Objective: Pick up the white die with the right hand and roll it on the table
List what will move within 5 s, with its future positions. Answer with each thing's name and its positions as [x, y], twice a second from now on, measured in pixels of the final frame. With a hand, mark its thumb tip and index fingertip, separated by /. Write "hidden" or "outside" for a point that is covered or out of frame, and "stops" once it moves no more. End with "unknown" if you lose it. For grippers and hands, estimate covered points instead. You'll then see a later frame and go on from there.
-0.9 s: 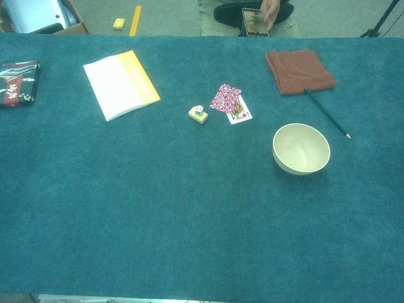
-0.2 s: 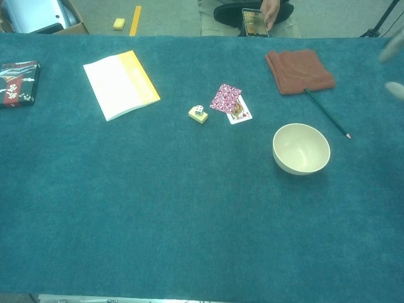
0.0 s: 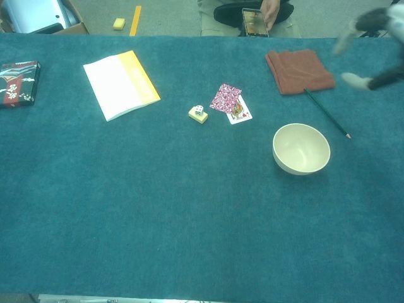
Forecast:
white die: [199, 110] [199, 110] [199, 110] [199, 110] [199, 110] [199, 110] [199, 108] [196, 98] [191, 110] [186, 153] [189, 156]
white robot hand: [343, 76]/[335, 54] [251, 83]/[244, 68] [223, 108]/[215, 91] [209, 112]/[203, 97] [202, 114]/[198, 103] [198, 115]/[195, 105] [198, 111]/[195, 104] [196, 94]/[190, 82] [205, 61]/[193, 35] [238, 51]/[227, 23] outside

